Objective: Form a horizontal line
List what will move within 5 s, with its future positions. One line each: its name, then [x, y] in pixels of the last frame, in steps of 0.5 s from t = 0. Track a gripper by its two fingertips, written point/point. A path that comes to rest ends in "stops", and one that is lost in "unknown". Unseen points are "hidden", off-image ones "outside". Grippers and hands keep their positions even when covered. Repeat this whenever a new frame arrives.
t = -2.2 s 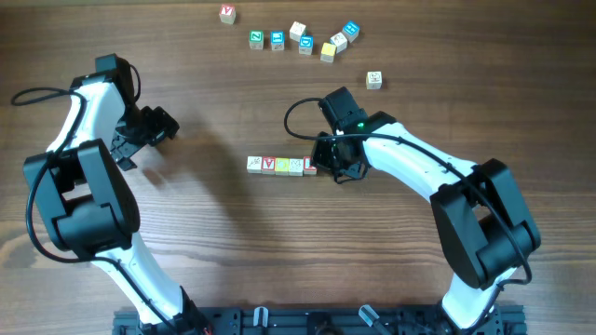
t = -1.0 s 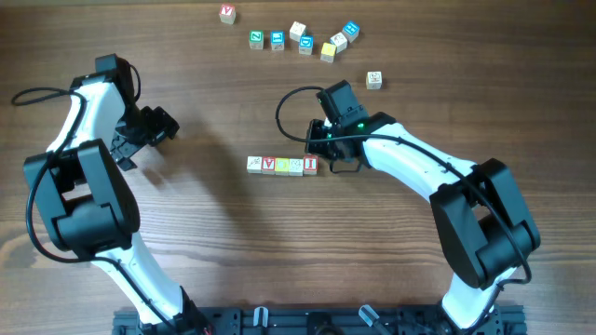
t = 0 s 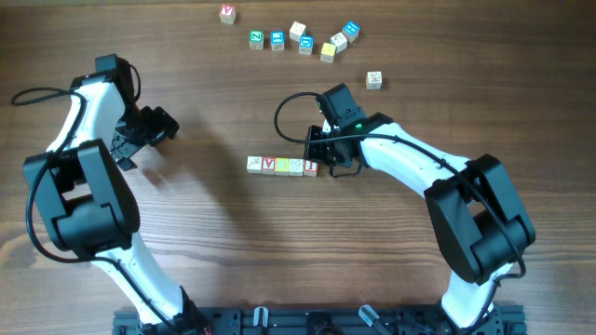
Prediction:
robot's left gripper: [137, 165]/[171, 139] [137, 166]/[171, 139] [137, 166]/[171, 139] [137, 166]/[171, 139] [137, 166]/[171, 139] [137, 166]/[171, 139] [137, 165]/[171, 139] [132, 165]/[166, 138] [91, 115]/[136, 79] [93, 116]/[138, 80] [109, 115]/[149, 84]
robot's right gripper: [310, 154]/[310, 154] [309, 154]/[309, 154] [330, 154]/[330, 154] [320, 162]/[320, 162] [346, 152]/[346, 153] [380, 116]/[416, 133] [377, 95]/[413, 111] stops

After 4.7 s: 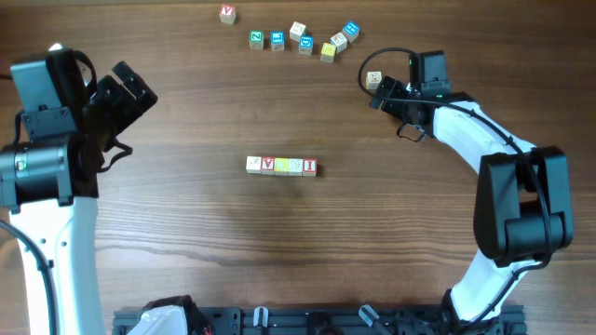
robot's left gripper: [94, 116]/[139, 80] [113, 134]/[152, 107] [100, 169]/[144, 153] [127, 171]/[169, 161] [148, 185]/[186, 171] [146, 185]/[184, 171] [145, 182]/[192, 174] stops
robot's right gripper: [378, 94]/[413, 111] [377, 94]/[413, 111] [377, 94]/[413, 111] [378, 95]/[413, 111] [377, 94]/[413, 111] [377, 94]/[413, 111] [377, 94]/[413, 111] [377, 94]/[413, 111] [387, 64]/[425, 82] [426, 52]/[470, 72] [417, 130]/[455, 140]

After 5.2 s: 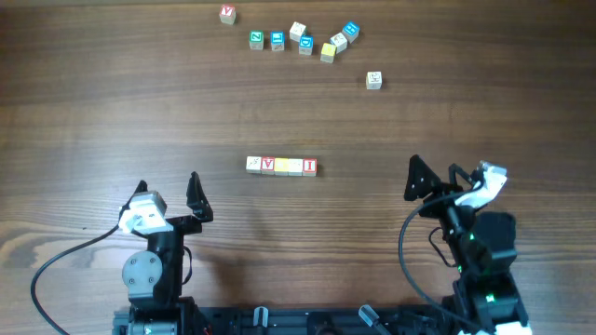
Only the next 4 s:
robot's right gripper: [415, 158]/[451, 165] [431, 163]/[468, 160] [426, 169]/[462, 171] [432, 167]/[467, 172] [432, 167]/[467, 172] [422, 175]/[475, 166] stops

